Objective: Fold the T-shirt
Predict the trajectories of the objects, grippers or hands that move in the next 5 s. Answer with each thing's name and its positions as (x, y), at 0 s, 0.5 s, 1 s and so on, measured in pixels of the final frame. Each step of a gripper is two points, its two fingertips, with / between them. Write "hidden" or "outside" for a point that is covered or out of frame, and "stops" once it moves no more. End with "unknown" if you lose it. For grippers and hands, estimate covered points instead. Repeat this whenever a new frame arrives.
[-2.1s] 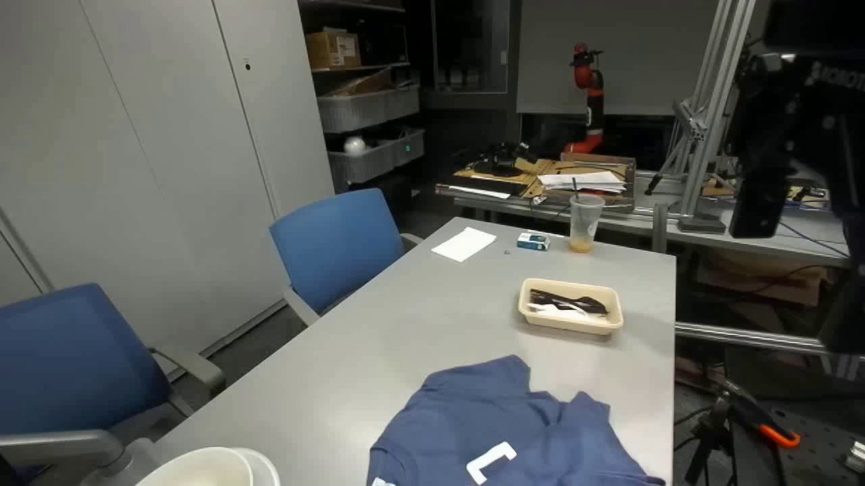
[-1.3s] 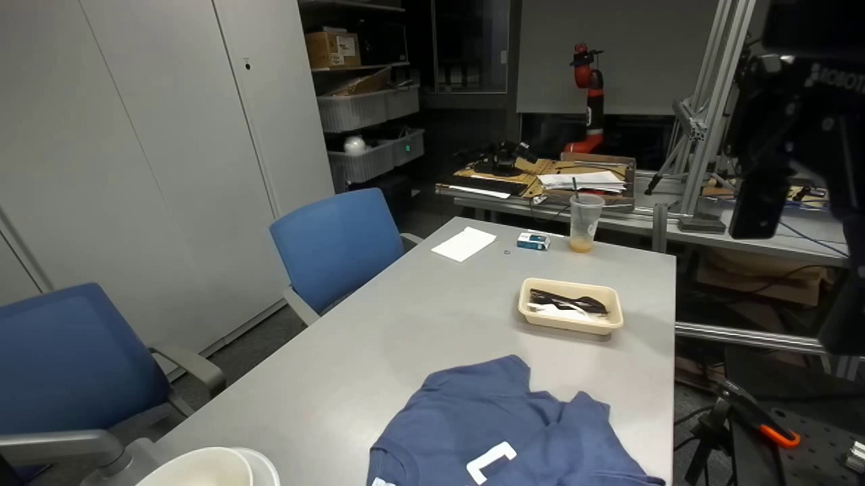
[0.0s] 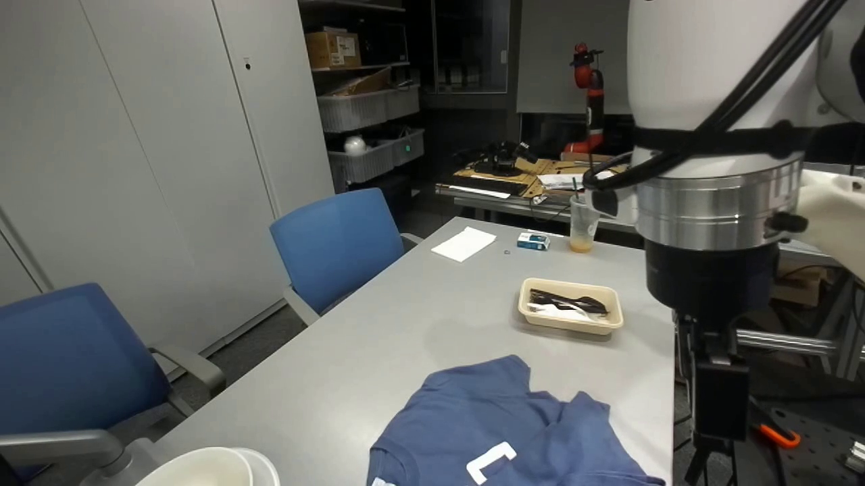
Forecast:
gripper: (690, 358)/(704, 436) (689, 361)/(703, 438) (663, 378)/(657, 440) (662, 393)/(649, 451) (661, 392)/(650, 451) (615, 381)/(623, 443) (588, 393)/(601, 456) (589, 396)/(603, 459) (591, 401)/(608, 464) (594, 403)/(612, 466) (580, 391)/(595, 451)

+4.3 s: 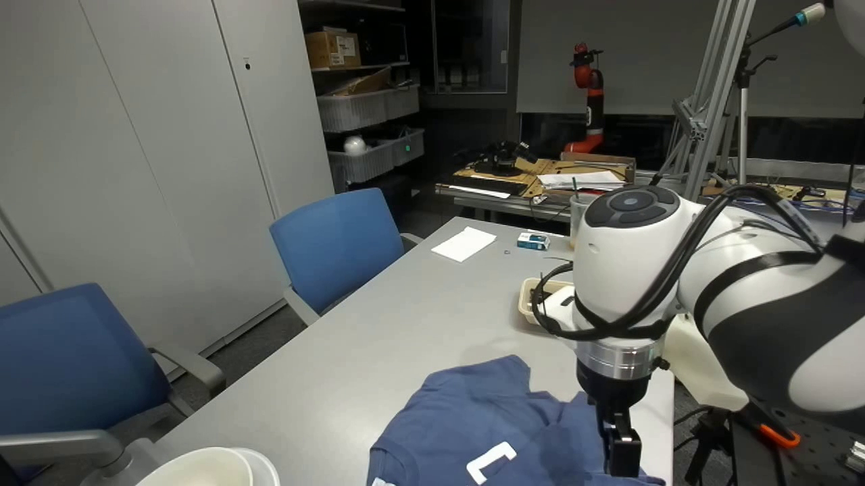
blue T-shirt: (508, 446) (508, 446) (508, 446) (508, 446) (508, 446) (508, 446) (490, 446) (475, 445) (465, 444) stops
gripper: (594, 403)/(612, 466) (588, 396)/(604, 458) (575, 402)/(590, 463) (548, 411)/(561, 472) (515, 428)/outside (510, 454)/outside (481, 457)/outside (459, 457)/outside (450, 454)/outside (471, 451)/outside (514, 445)/outside

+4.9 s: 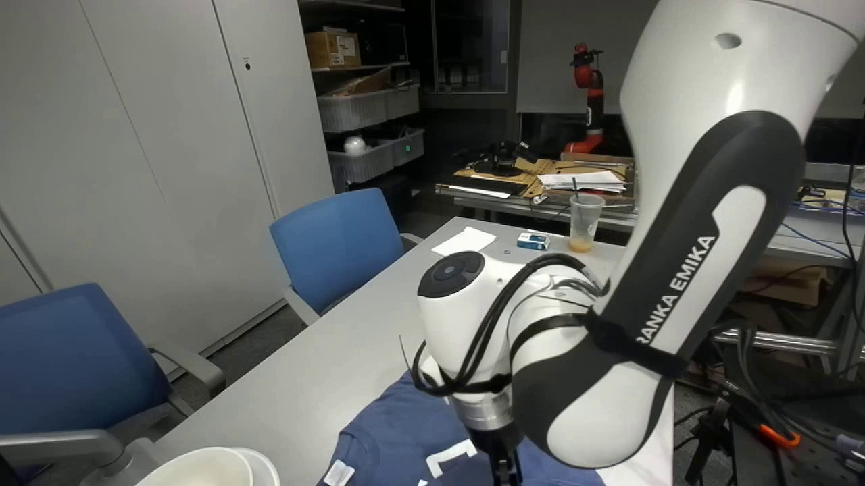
blue T-shirt: (465, 444) (465, 444) (465, 444) (465, 444) (465, 444) (464, 444) (457, 441) (451, 439) (446, 437) (442, 437) (438, 436)
gripper: (506, 445)/outside (566, 450)/outside (573, 448)/outside (587, 464)/outside outside (604, 464)/(605, 466) (526, 382)/(526, 384) (467, 350)/(466, 352) (437, 326)/(436, 328) (435, 320)/(428, 328) (440, 324)/(416, 355)

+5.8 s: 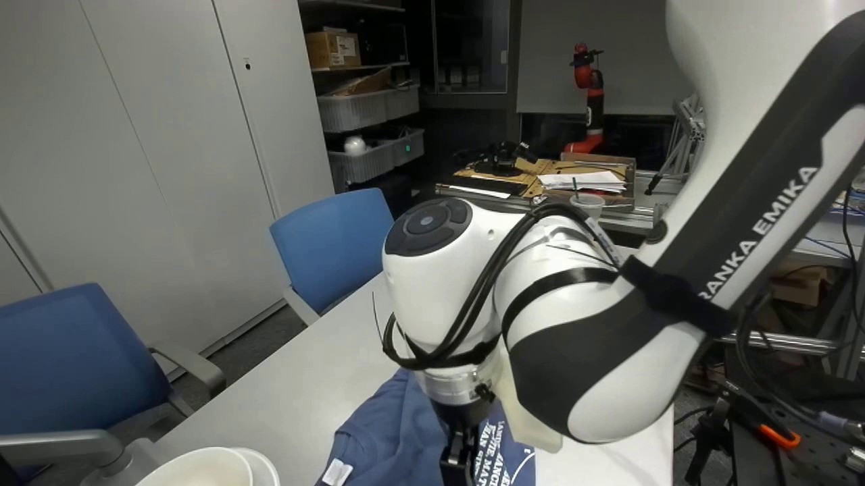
gripper: (478, 409)/(467, 477) outside outside outside outside outside outside outside outside (439, 382)/(435, 390) (473, 341)/(461, 356)

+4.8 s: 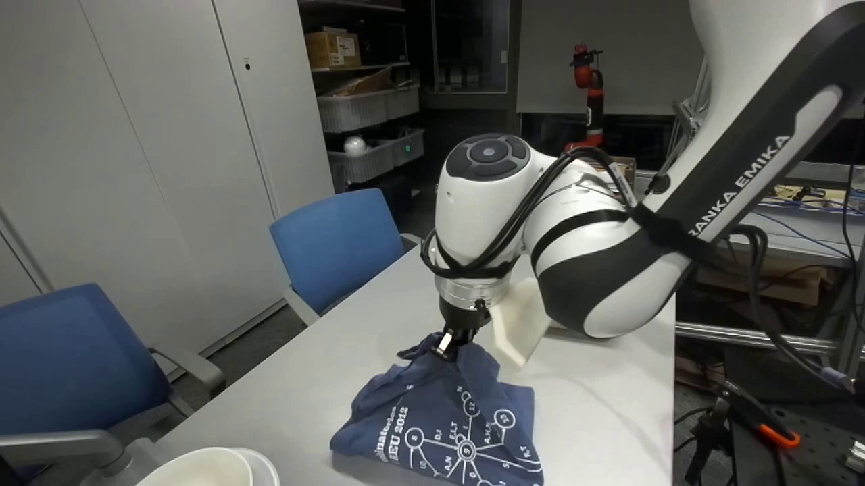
gripper: (462, 346)/(457, 353) (486, 336)/(463, 366) (498, 343)/(471, 390) (519, 355)/(508, 415) (545, 314)/(552, 378) (571, 280)/(589, 345) (589, 269)/(610, 334) stops

